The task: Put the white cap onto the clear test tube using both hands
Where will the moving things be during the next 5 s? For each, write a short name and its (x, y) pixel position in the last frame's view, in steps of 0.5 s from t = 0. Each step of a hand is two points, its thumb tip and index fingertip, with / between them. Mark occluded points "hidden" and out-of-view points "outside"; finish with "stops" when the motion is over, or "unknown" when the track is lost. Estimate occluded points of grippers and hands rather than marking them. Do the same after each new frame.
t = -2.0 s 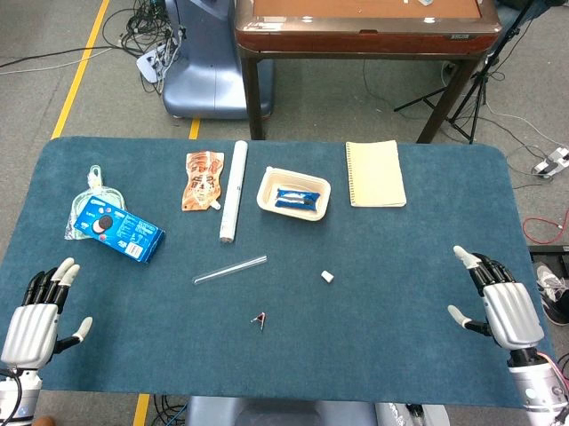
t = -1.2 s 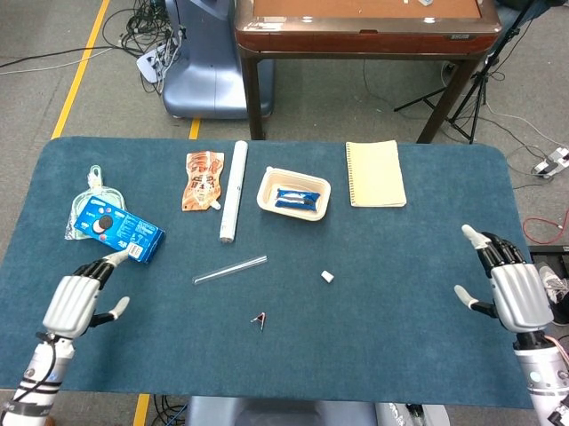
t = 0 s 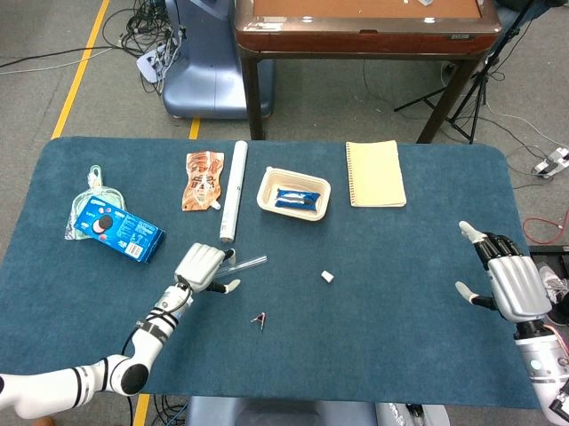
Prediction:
clear test tube: (230, 270) (230, 270) (229, 274) (229, 279) (229, 279) (227, 278) (220, 278) (207, 282) (205, 284) (204, 285) (200, 284)
left robot hand: (238, 281)/(233, 262) (244, 277)/(244, 256) (249, 281)/(245, 264) (238, 287)/(238, 271) (229, 287)/(232, 272) (229, 285)/(230, 271) (223, 284)/(225, 272) (212, 289)/(213, 277) (211, 290)/(212, 279) (210, 291)/(211, 280) (206, 290)/(206, 278)
right robot hand: (457, 284)/(461, 224) (464, 285)/(469, 224) (465, 286)/(470, 225) (466, 288)/(471, 227) (466, 289)/(471, 228) (458, 290)/(459, 231) (433, 291)/(425, 247) (399, 289)/(380, 276) (365, 289)/(349, 281) (351, 289)/(337, 283) (340, 283)/(329, 280)

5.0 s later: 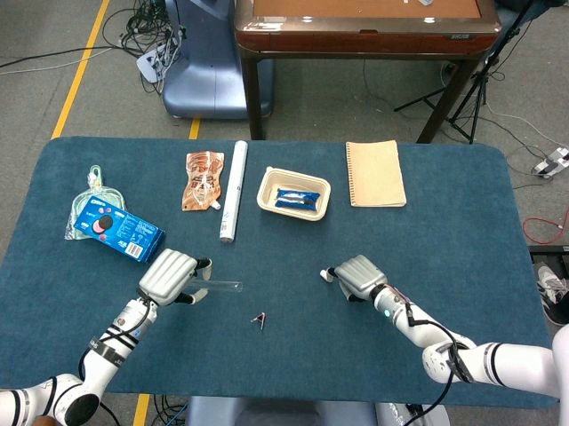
white cap: (325, 275) (322, 271) (321, 270) (321, 270) (321, 270) (321, 270) (321, 270) (321, 270) (321, 270) (322, 271) (311, 262)
right robot hand: (340, 283)/(329, 280) (336, 278)/(321, 272) (339, 263)/(329, 259) (333, 268)/(327, 257) (330, 280)/(326, 255) (332, 280)/(325, 257) (327, 278)/(324, 261) (326, 276)/(321, 264) (325, 276)/(321, 265) (325, 275)/(320, 265) (315, 268)/(310, 256)

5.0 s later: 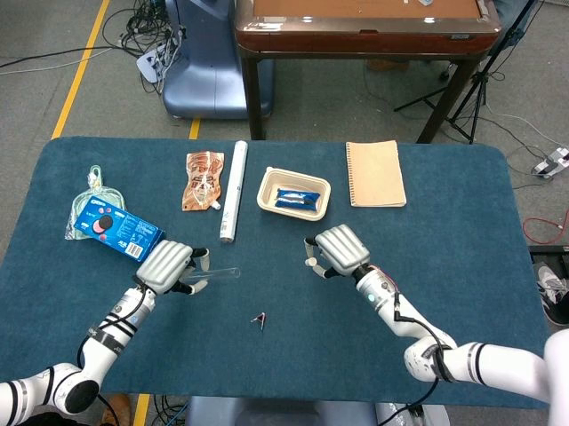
clear test tube: (198, 276) (223, 276) (231, 274) (238, 273) (241, 272) (242, 273) (240, 272) (238, 271) (238, 267) (239, 275) (249, 282)
white cap: (311, 262) (294, 256) (289, 263) (286, 263) (283, 264) (281, 264) (280, 266) (279, 267) (282, 269) (281, 277) (288, 283)
left robot hand: (206, 282)/(205, 270) (233, 282)/(232, 269) (241, 280)/(239, 267) (246, 279)/(244, 266) (250, 279)/(248, 266) (253, 279)/(251, 266) (253, 278)/(252, 265) (251, 277)/(249, 264) (243, 274)/(242, 262) (243, 281)/(242, 269) (252, 287)/(252, 276)
right robot hand: (315, 268)/(310, 256) (300, 263)/(296, 250) (294, 269)/(290, 257) (291, 270)/(287, 257) (289, 271)/(284, 258) (286, 271)/(282, 258) (284, 273)/(280, 260) (282, 273)/(279, 261) (288, 280)/(265, 238) (323, 266)/(304, 219) (354, 258)/(338, 210)

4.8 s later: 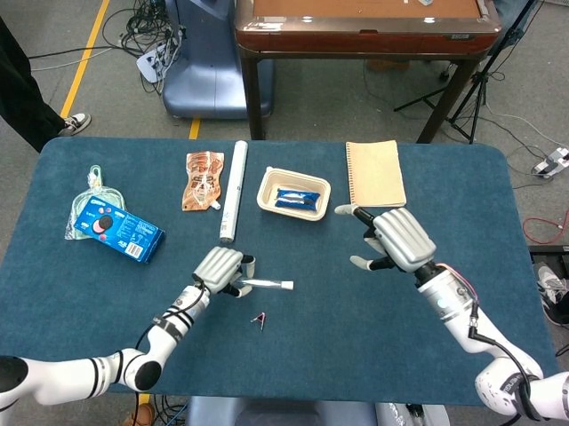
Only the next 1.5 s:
left robot hand: (250, 288)/(250, 277) (254, 287)/(255, 274) (244, 285)/(247, 268) (182, 278)/(184, 253)
right robot hand: (351, 258)/(335, 210) (358, 258)/(343, 210) (375, 257)/(363, 209) (417, 261)/(408, 224)

